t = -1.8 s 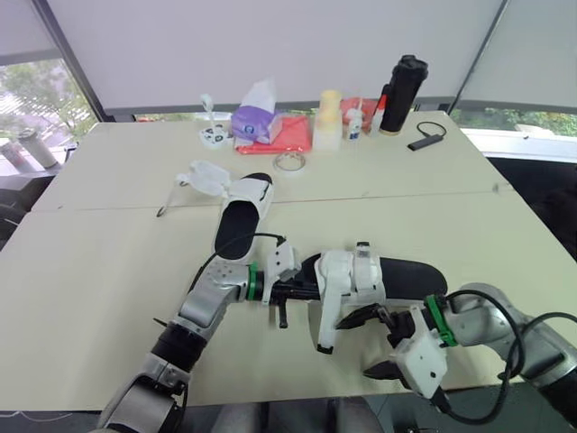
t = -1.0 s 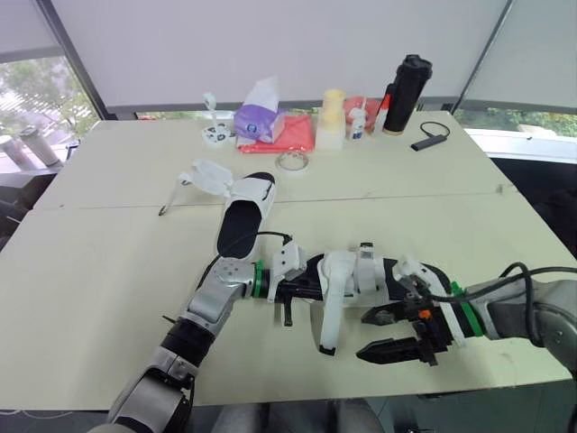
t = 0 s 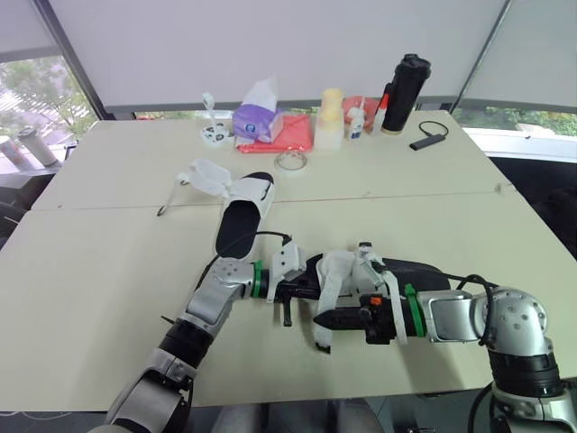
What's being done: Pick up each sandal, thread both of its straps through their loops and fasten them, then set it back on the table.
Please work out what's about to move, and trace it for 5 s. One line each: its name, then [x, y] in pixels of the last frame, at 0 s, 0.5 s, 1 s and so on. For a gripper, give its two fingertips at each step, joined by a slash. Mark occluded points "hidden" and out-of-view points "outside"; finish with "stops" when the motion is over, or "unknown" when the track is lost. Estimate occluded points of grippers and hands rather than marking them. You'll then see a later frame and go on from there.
right gripper: [315, 318]/[313, 320] [319, 272]/[317, 274] [326, 268]/[325, 271] [333, 266]/[331, 268] [334, 270]/[333, 273] [335, 282]/[334, 285] [338, 289]/[338, 300] [357, 278]/[357, 319] [370, 298]/[365, 334] [362, 322]/[350, 351] [344, 307]/[331, 332]

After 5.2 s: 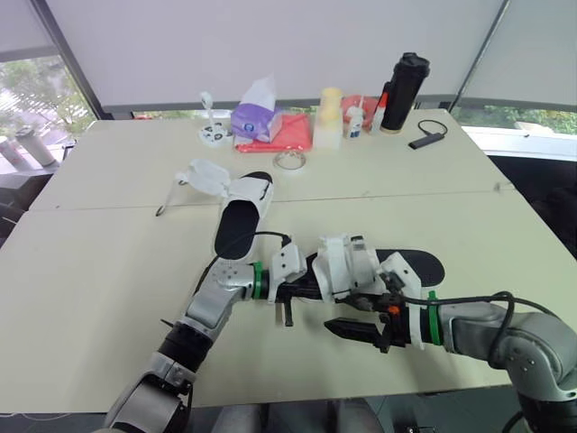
white sandal with black insole: [366, 272] [366, 271] [366, 271] [369, 277] [373, 283] stops
right gripper: [337, 300]/[324, 324] [337, 300]/[332, 313] [336, 301]/[336, 307] [336, 305]/[337, 310] [345, 350]/[345, 355] [364, 363]/[364, 368] [353, 290]/[351, 294] [354, 283]/[351, 295] [364, 319]/[359, 345] [353, 331]/[349, 349] [337, 336]/[334, 341]

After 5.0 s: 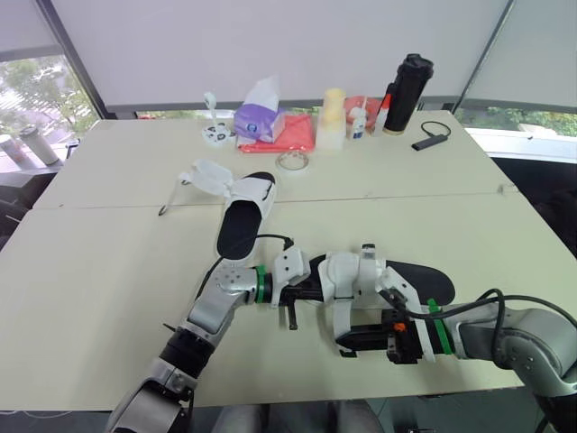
white sandal with black insole: [372, 282] [372, 276] [371, 276] [371, 276] [371, 276] [371, 274] [370, 271] [370, 268] [370, 271] stops
right gripper: [337, 336]/[334, 341] [328, 290]/[325, 293] [325, 270]/[322, 272] [328, 256]/[321, 263] [341, 246]/[323, 263] [339, 242]/[326, 257] [337, 242]/[331, 251] [336, 241]/[335, 245] [331, 236]/[331, 240] [330, 235]/[329, 240] [334, 237]/[331, 248]

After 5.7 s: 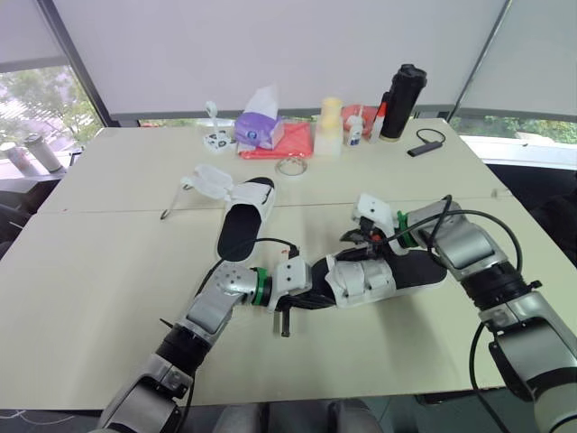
white sandal with black insole: [370, 277] [368, 275] [367, 273] [365, 273] [359, 275] [351, 281] [359, 258] [393, 221] [412, 209] stops
left gripper: [338, 300]/[337, 305] [337, 299]/[336, 303] [331, 293]/[330, 297] [309, 269]/[309, 273] [296, 254]/[296, 258] [296, 250]/[296, 254] [294, 248]/[294, 252] [294, 245]/[294, 249] [294, 244]/[294, 247] [294, 244]/[294, 247] [290, 239]/[290, 243]
right gripper: [339, 240]/[334, 258] [359, 205]/[351, 231] [374, 184]/[365, 217] [366, 217]/[374, 258] [348, 242]/[366, 281] [325, 261]/[335, 277] [336, 232]/[338, 239] [378, 188]/[377, 196] [404, 172]/[394, 184] [410, 170]/[391, 191] [384, 178]/[364, 209]

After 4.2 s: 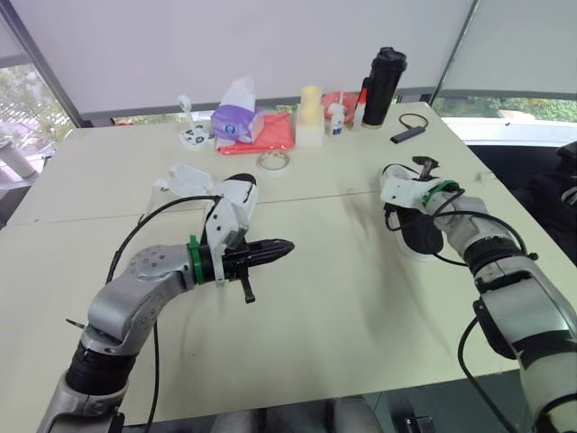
white sandal with black insole: [228, 213] [228, 213] [228, 213] [228, 213] [228, 213] [228, 213] [229, 212] [230, 212] [263, 225] [273, 270] [268, 275]
left gripper: [294, 244]/[294, 247] [295, 244]/[295, 247] [287, 236]/[287, 240] [249, 204]/[256, 213] [201, 166]/[223, 194] [210, 178]/[228, 205] [229, 182]/[239, 199] [249, 186]/[250, 193] [281, 192]/[279, 198] [304, 260]/[300, 263] [298, 269]/[294, 272]
right gripper: [408, 170]/[392, 185] [411, 170]/[389, 195] [366, 183]/[347, 218] [325, 216]/[311, 244] [315, 223]/[299, 250] [319, 220]/[302, 248] [321, 217]/[303, 244] [323, 214]/[304, 241] [333, 207]/[312, 232] [357, 214]/[344, 252] [355, 214]/[343, 252]

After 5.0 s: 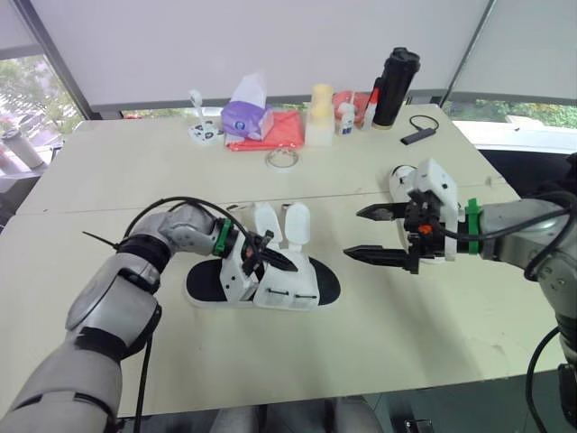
left gripper: [298, 269]/[294, 272] [289, 247]/[273, 276] [249, 234]/[241, 272] [249, 229]/[244, 250] [249, 225]/[247, 228] [237, 218]/[243, 224] [240, 220]/[250, 226] [258, 224]/[265, 226] [255, 217]/[269, 219] [252, 210]/[272, 212] [262, 204]/[278, 198]
right gripper: [355, 214]/[343, 252] [352, 218]/[339, 256] [349, 224]/[337, 261] [341, 239]/[331, 267] [333, 253]/[325, 273] [323, 273]/[322, 278] [318, 278]/[318, 282] [313, 279]/[313, 283] [304, 281]/[304, 286] [296, 284]/[296, 288] [294, 284]/[294, 289]

